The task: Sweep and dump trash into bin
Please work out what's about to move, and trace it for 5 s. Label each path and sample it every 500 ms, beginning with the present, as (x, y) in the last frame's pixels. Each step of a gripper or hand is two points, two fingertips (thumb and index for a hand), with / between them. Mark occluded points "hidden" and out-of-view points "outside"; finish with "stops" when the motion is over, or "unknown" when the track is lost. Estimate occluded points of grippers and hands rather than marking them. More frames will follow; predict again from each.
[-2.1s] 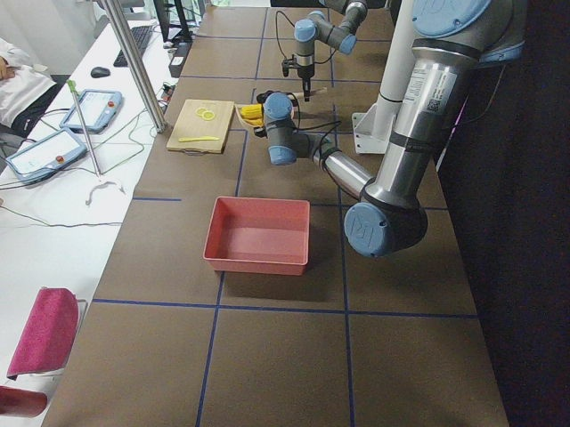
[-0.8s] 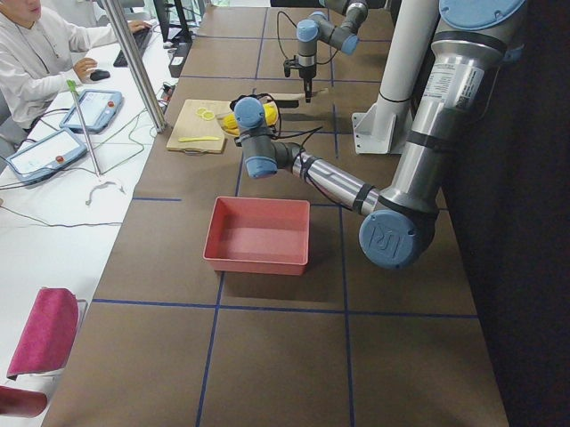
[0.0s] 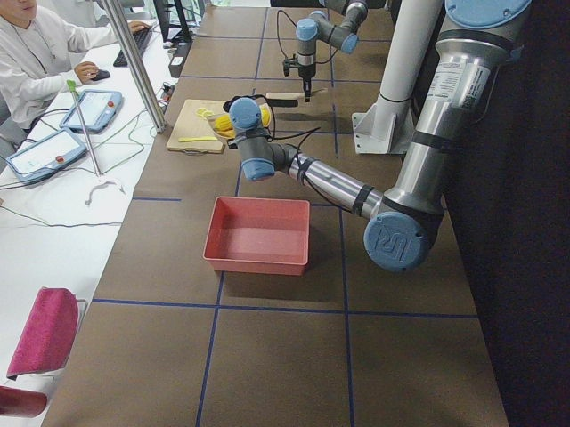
beige dustpan: (238, 126) (223, 155) (209, 183) (199, 203) (196, 213) (196, 222) (197, 230) (201, 236) (209, 238) (213, 241) (217, 244)
yellow toy corn cob: (225, 124) (214, 151) (203, 179) (196, 197) (194, 206) (197, 213) (199, 220) (207, 222) (218, 222) (229, 221) (239, 219)
yellow toy potato: (262, 117) (247, 146) (231, 176) (222, 195) (220, 204) (220, 212) (221, 221) (224, 226) (228, 229) (236, 231) (246, 233)
robot's left gripper: (245, 147)/(253, 144) (222, 177)/(231, 174) (207, 213)/(217, 211) (201, 229)/(212, 227) (198, 238)/(208, 237) (197, 246)/(208, 243) (191, 256)/(202, 255) (191, 257)/(202, 260) (198, 249)/(209, 251) (200, 253)/(211, 255) (206, 254)/(218, 256)

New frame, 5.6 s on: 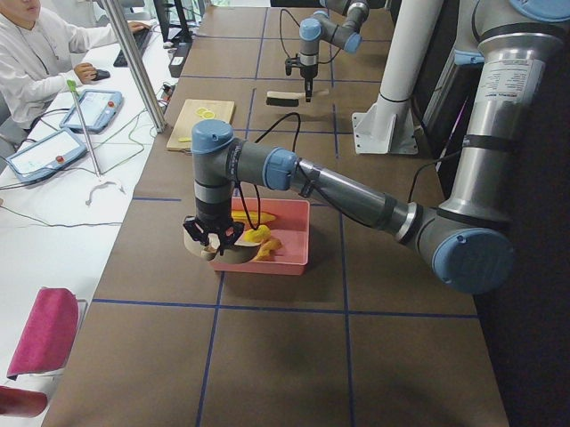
beige dustpan: (221, 246) (214, 212) (208, 177) (234, 154) (268, 137) (286, 141) (292, 143) stops
hand brush with black bristles: (290, 97) (290, 97) (290, 97) (290, 97) (290, 96) (290, 95) (290, 95) (290, 95) (286, 90) (281, 83) (276, 76)
robot's left gripper: (209, 252)/(221, 254) (209, 230)/(220, 229) (213, 195)/(224, 193) (242, 165)/(251, 163) (269, 152)/(277, 150) (287, 154)/(295, 153) (290, 154)/(297, 154) (284, 151)/(299, 150) (265, 140)/(288, 139) (241, 159)/(267, 155) (216, 225)/(241, 210)
robot's right gripper: (308, 105)/(308, 102) (308, 105)/(308, 102) (308, 105)/(308, 102) (308, 104)/(308, 101) (308, 103)/(308, 100) (308, 103)/(308, 100) (308, 103)/(308, 100) (308, 103)/(308, 100) (308, 103)/(308, 100) (302, 95)/(302, 92) (295, 83)/(295, 80)

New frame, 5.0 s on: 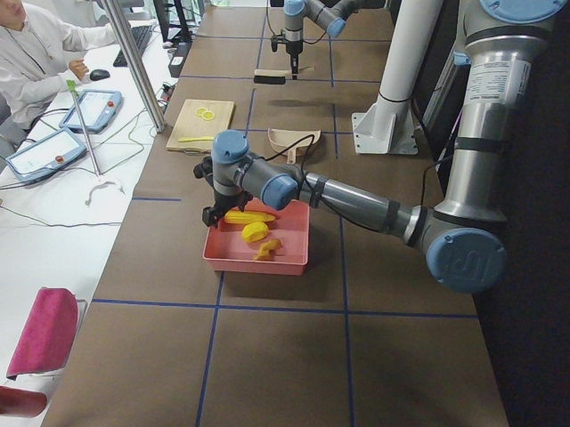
hand brush with black bristles: (276, 76) (278, 63) (279, 51) (282, 42) (286, 44) (289, 48) stops
hand on the left: (83, 61)/(88, 68) outside outside outside (18, 11)/(23, 15) (21, 44)/(28, 49) (29, 35)/(23, 37) (36, 26)/(19, 25) stops
hand on the right: outside outside outside (62, 52)/(56, 55) outside outside outside (43, 20)/(38, 12) (43, 21)/(39, 13) (44, 22)/(39, 13) outside
robot's left gripper: (216, 228)/(240, 212) (227, 298)/(240, 269) (246, 311)/(253, 279) (255, 316)/(261, 284) (256, 316)/(262, 284) (256, 316)/(262, 284) (255, 314)/(261, 282) stops
robot's right gripper: (295, 82)/(295, 79) (287, 67)/(287, 64) (289, 50)/(288, 48) (298, 49)/(298, 47) (302, 52)/(302, 50) (305, 55)/(305, 53) (301, 52)/(301, 45) (298, 30)/(297, 24) (295, 14)/(293, 7) stops

